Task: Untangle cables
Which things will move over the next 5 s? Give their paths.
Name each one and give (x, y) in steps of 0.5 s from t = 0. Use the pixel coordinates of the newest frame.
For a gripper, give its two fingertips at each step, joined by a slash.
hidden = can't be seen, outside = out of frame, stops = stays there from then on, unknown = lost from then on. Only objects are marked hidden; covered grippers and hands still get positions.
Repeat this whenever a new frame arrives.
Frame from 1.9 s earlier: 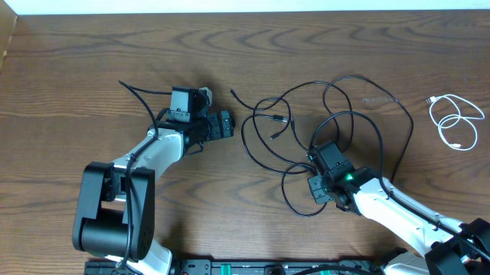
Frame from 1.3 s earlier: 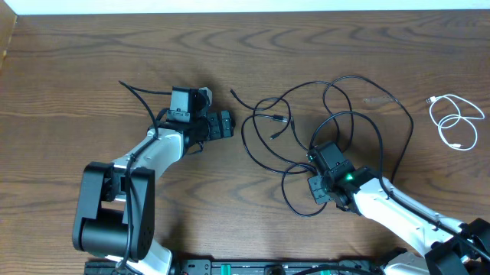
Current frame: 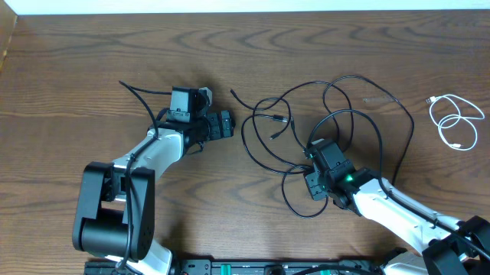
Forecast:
long black cable: (335, 144) (334, 144) (333, 143) (333, 143) (333, 142) (333, 142) (333, 142) (333, 142) (334, 139) (342, 129) (351, 126)
robot's right gripper: (308, 181)/(324, 175) (311, 177)/(317, 175) (312, 178)/(315, 176) (314, 177)/(314, 177) (315, 179)/(315, 179) (315, 179)/(315, 179) (315, 180)/(315, 179) (315, 179)/(315, 179) (318, 182)/(318, 182) (358, 130)/(358, 130) (415, 122)/(415, 122)

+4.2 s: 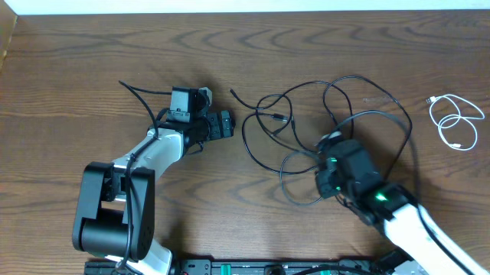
long black cable: (335, 137) (348, 124) (353, 127) (357, 130) (359, 134) (356, 139) stops
robot's right gripper: (321, 167)/(321, 167) (395, 117)/(395, 117) (413, 132)/(413, 132) (422, 153)/(422, 153) (416, 149)/(426, 163) (396, 136)/(413, 153) (330, 126)/(354, 128) (288, 136)/(303, 128) (290, 141)/(302, 133) (288, 144)/(296, 138) (292, 142)/(292, 142)

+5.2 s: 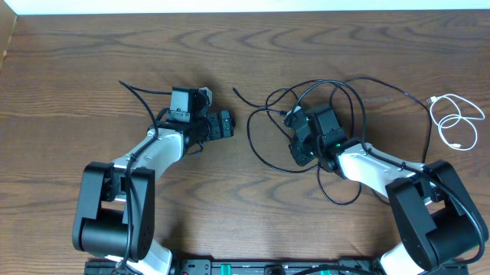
short black cable: (297, 122) (297, 122) (297, 122) (297, 122) (297, 122) (297, 122) (297, 122) (299, 120) (302, 117) stops
long black cable: (354, 142) (354, 142) (354, 142) (354, 142) (354, 142) (354, 142) (354, 145) (356, 137) (358, 128) (360, 133) (358, 144)
robot's right gripper: (292, 142)/(292, 142) (292, 143)/(292, 143) (292, 143)/(292, 143) (290, 144)/(293, 142) (289, 144)/(293, 142) (292, 143)/(292, 143) (297, 137)/(297, 137) (312, 110)/(312, 110) (360, 90)/(360, 90) (361, 104)/(361, 104) (333, 118)/(333, 118)

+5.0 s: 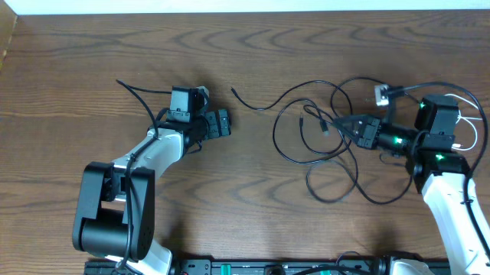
short black cable: (305, 118) (301, 120) (310, 116) (309, 116) (304, 120) (302, 122) (301, 124) (301, 124) (294, 122) (283, 123) (271, 125)
long black cable: (358, 144) (352, 128) (365, 125) (362, 126) (354, 131) (351, 134) (350, 134) (350, 134) (350, 134) (353, 132) (357, 131)
robot's left gripper: (200, 125)/(229, 121) (200, 125)/(229, 121) (200, 125)/(229, 121) (218, 119)/(244, 117) (241, 114)/(261, 121) (256, 118)/(276, 131) (258, 117)/(279, 131) (270, 121)/(283, 131) (257, 123)/(258, 124) (217, 127)/(219, 127) (206, 125)/(208, 125)
robot's right gripper: (333, 118)/(333, 118) (359, 90)/(359, 90) (381, 85)/(381, 85) (366, 93)/(366, 93) (342, 110)/(342, 110) (324, 119)/(324, 119) (323, 121)/(323, 121) (323, 121)/(323, 121) (323, 121)/(323, 121) (325, 120)/(325, 120) (369, 99)/(369, 99)

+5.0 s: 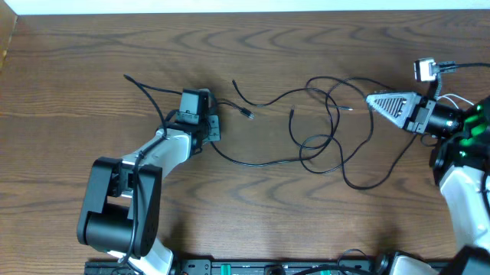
short black cable: (271, 125) (268, 123) (261, 123) (257, 121) stops
long black cable: (357, 131) (365, 129) (368, 132) (365, 137) (362, 138) (360, 139) (362, 142) (364, 146) (367, 149) (370, 147) (371, 146)
robot's left gripper: (206, 125)/(208, 125) (202, 124)/(203, 124) (182, 126)/(183, 126) stops
robot's right gripper: (369, 99)/(369, 99) (398, 96)/(398, 96) (406, 121)/(406, 121) (388, 142)/(391, 147) (372, 130)/(387, 140) (333, 137)/(348, 140) (326, 142)/(326, 142) (318, 146)/(318, 146) (375, 165)/(375, 165) (396, 142)/(431, 159) (365, 125)/(390, 135)

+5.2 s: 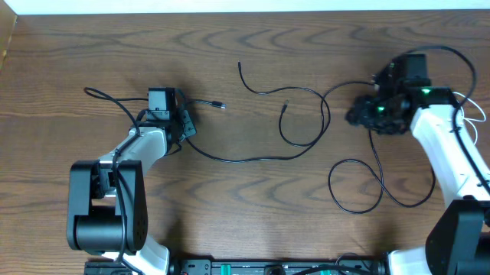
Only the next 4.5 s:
long black cable: (371, 146) (371, 146) (371, 146) (371, 146) (371, 146) (372, 146) (375, 147) (379, 151) (384, 155) (389, 159)
robot's right gripper: (345, 115)/(364, 121) (290, 106)/(311, 103) (286, 96)/(302, 98) (280, 108)/(294, 112) (281, 107)/(285, 108) (284, 110)/(284, 110) (283, 105)/(283, 105) (334, 127)/(334, 127) (385, 154)/(385, 154) (404, 160)/(404, 160)

